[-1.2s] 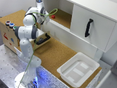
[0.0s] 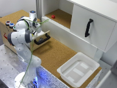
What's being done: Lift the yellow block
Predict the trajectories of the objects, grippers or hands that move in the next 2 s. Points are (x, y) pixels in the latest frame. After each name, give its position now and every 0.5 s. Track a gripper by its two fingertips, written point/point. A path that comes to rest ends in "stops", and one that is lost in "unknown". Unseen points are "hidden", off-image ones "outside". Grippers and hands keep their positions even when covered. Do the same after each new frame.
gripper: (37, 34)/(33, 31) (36, 35)/(32, 32) (35, 35)/(31, 32) (33, 35)/(28, 32) (33, 35)/(29, 32)

